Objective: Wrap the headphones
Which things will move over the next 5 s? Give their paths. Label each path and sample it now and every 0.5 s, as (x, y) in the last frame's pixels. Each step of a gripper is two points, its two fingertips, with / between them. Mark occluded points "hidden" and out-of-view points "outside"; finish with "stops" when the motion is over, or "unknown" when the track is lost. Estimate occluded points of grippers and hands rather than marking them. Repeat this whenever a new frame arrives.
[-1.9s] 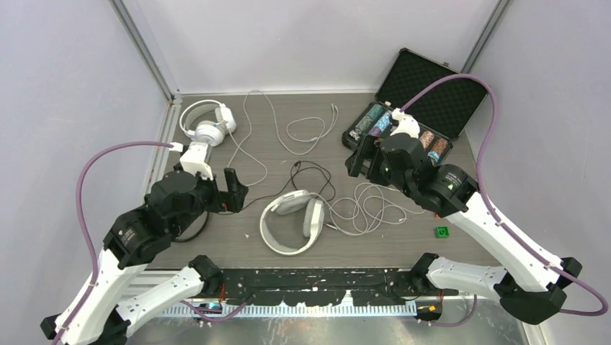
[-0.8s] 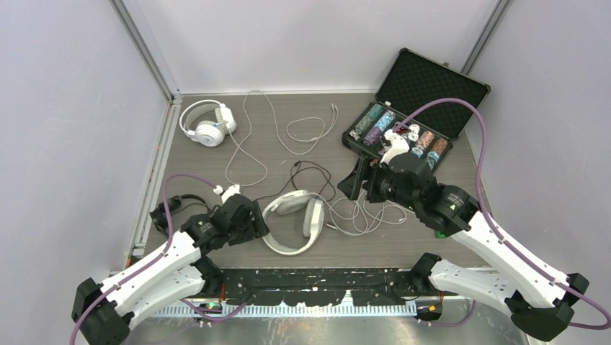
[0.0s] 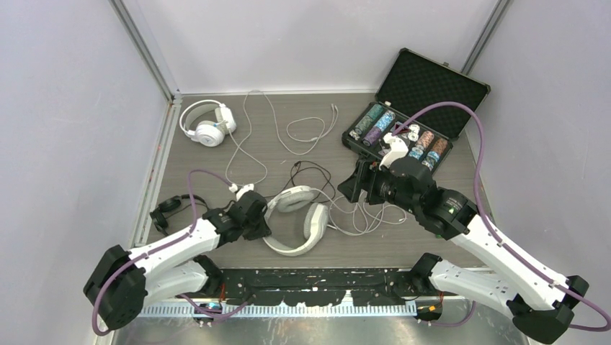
large white headphones: (296, 219) (297, 201) (299, 212) (300, 218) (295, 209) (292, 190) (291, 174) (292, 173) (288, 175) (278, 152) (276, 146)
robot's left gripper: (267, 231)/(268, 231) (261, 203)/(263, 203) (262, 211)/(264, 212) (267, 212)/(269, 212) (261, 207)/(273, 209) (250, 177)/(273, 178) (248, 165)/(266, 167) (259, 161)/(263, 161) (254, 165)/(256, 166) (239, 150)/(243, 150) (237, 144)/(240, 144)
robot's right gripper: (340, 186)/(362, 185) (333, 184)/(353, 174) (310, 188)/(329, 167) (303, 199)/(319, 175) (310, 195)/(317, 185) (314, 166)/(325, 159) (316, 163)/(327, 158) (315, 163)/(326, 158) (310, 174)/(334, 159) (318, 189)/(339, 168) (315, 195)/(329, 175)

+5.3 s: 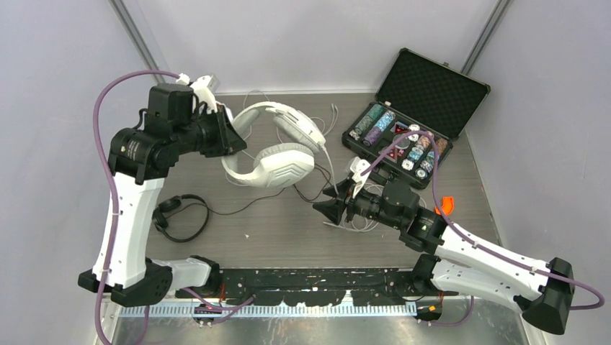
large white headphones: (276, 145) (277, 135) (278, 139) (277, 155) (278, 162) (280, 161) (282, 160) (284, 167) (284, 190) (283, 209) (280, 213)
grey headphone cable: (359, 203) (359, 203) (354, 203) (350, 206) (349, 209) (348, 209) (347, 209) (348, 209) (351, 210) stops
robot's left gripper: (242, 144)/(245, 144) (251, 136)/(253, 135) (270, 142)/(271, 141) (274, 161)/(275, 160) (279, 176)/(280, 176) (279, 181)/(280, 181) (277, 151)/(278, 151) (287, 165)/(288, 164) (288, 192)/(288, 191) (278, 193)/(280, 195) (265, 184)/(267, 186)
robot's right gripper: (314, 203)/(323, 190) (317, 201)/(321, 196) (305, 191)/(305, 191) (289, 180)/(289, 180) (292, 165)/(292, 165) (307, 167)/(307, 167) (292, 170)/(292, 170) (287, 168)/(287, 168) (294, 160)/(294, 159) (314, 167)/(314, 166) (322, 178)/(323, 178)

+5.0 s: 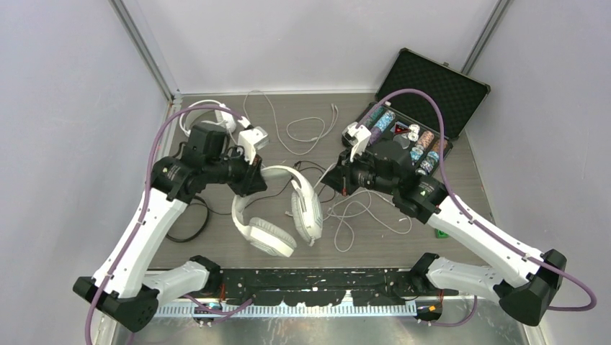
large white headphones: (280, 213) (279, 214) (280, 210) (279, 205) (280, 199) (284, 189) (284, 176) (285, 161) (288, 146) (288, 137) (286, 130)
grey headphone cable: (353, 212) (352, 214) (352, 214) (354, 213) (354, 209) (354, 204) (328, 226) (320, 216) (317, 210) (314, 211) (310, 212)
robot's left gripper: (265, 185)/(267, 187) (264, 182)/(266, 184) (262, 174)/(263, 177) (259, 172)/(261, 174) (253, 172)/(256, 173) (250, 171)/(253, 172) (247, 171)/(250, 171) (248, 165)/(251, 165) (253, 156)/(256, 155) (252, 150)/(255, 149) (253, 143)/(255, 142)
robot's right gripper: (322, 177)/(322, 177) (323, 194)/(323, 193) (319, 193)/(319, 193) (313, 188)/(314, 188) (301, 179)/(303, 180) (286, 174)/(288, 175) (278, 184)/(280, 184) (280, 193)/(284, 191) (289, 203)/(292, 201) (301, 214)/(305, 211) (307, 209)/(314, 205)

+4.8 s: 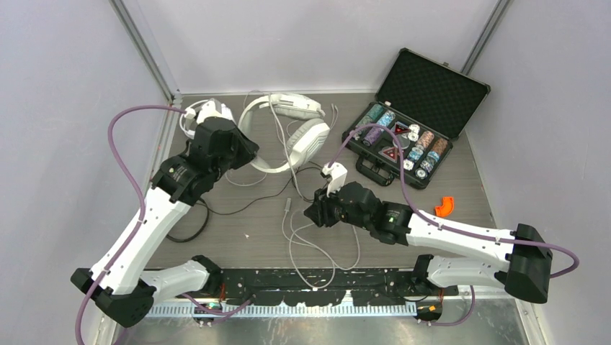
large white headphones: (286, 132) (286, 129) (287, 130) (286, 114) (286, 117) (286, 122) (296, 170) (302, 194) (289, 216) (281, 212) (275, 206)
grey headphone cable: (310, 213) (310, 212) (310, 212) (308, 204) (311, 204) (314, 204) (319, 224) (320, 231) (318, 234) stops
robot's left gripper: (253, 146)/(255, 145) (253, 144)/(255, 143) (254, 144)/(257, 143) (251, 129)/(254, 128) (247, 119)/(250, 118) (247, 128)/(250, 127) (267, 164)/(270, 164) (290, 181)/(292, 182) (279, 187)/(280, 189) (266, 182)/(267, 185) (257, 169)/(259, 171)
robot's right gripper: (306, 212)/(312, 208) (295, 211)/(305, 201) (284, 200)/(293, 187) (285, 193)/(292, 187) (292, 192)/(297, 189) (315, 185)/(316, 185) (326, 166)/(327, 166) (326, 173)/(327, 172) (324, 176)/(325, 176) (322, 196)/(322, 195) (322, 200)/(322, 200)

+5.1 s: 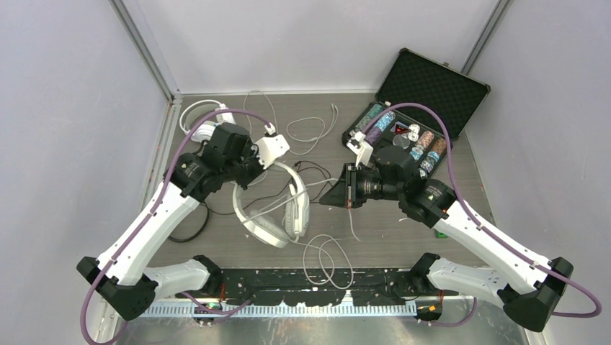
large white headphones: (274, 206) (274, 201) (276, 191) (279, 172) (283, 160) (288, 156) (290, 156) (291, 156) (291, 149) (291, 139) (292, 136)
grey headphone cable: (314, 233) (312, 230) (307, 223) (305, 217) (303, 212) (304, 211) (303, 210) (302, 210) (301, 205) (300, 199) (301, 197)
robot's left gripper: (257, 169)/(259, 171) (252, 167)/(254, 169) (247, 166)/(250, 168) (243, 162)/(246, 163) (245, 159)/(248, 158) (250, 160)/(253, 159) (251, 160)/(254, 159) (252, 161)/(255, 160) (256, 157)/(258, 156) (258, 152)/(260, 150) (258, 150)/(260, 149)
robot's right gripper: (322, 200)/(322, 200) (308, 192)/(309, 192) (291, 184)/(292, 184) (281, 191)/(282, 191) (281, 196)/(283, 196) (288, 202)/(289, 202) (274, 204)/(275, 203) (269, 206)/(270, 205) (285, 213)/(287, 211) (290, 226)/(293, 221) (300, 225)/(301, 223)

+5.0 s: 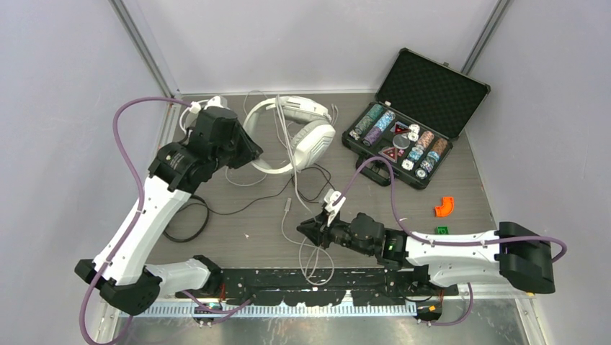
large white headphones: (291, 133) (299, 165) (301, 192) (290, 207) (287, 208) (287, 206) (287, 203) (284, 200) (284, 187) (286, 167) (287, 164)
grey headphone cable: (300, 195) (308, 208) (314, 220) (312, 224) (312, 226) (310, 226) (308, 227) (304, 224) (301, 215) (300, 203) (300, 202)
robot's left gripper: (257, 151)/(260, 149) (273, 163)/(275, 162) (280, 184)/(282, 184) (269, 180)/(271, 182) (272, 175)/(274, 177) (275, 166)/(276, 169) (275, 162)/(277, 165) (268, 161)/(270, 164) (255, 164)/(258, 166) stops
robot's right gripper: (298, 227)/(300, 223) (314, 203)/(314, 203) (324, 183)/(325, 183) (327, 190)/(328, 189) (328, 192)/(329, 191) (327, 208)/(328, 208) (322, 210)/(322, 210) (311, 204)/(312, 204) (295, 195)/(296, 195) (291, 187)/(292, 188) (284, 185)/(285, 185)

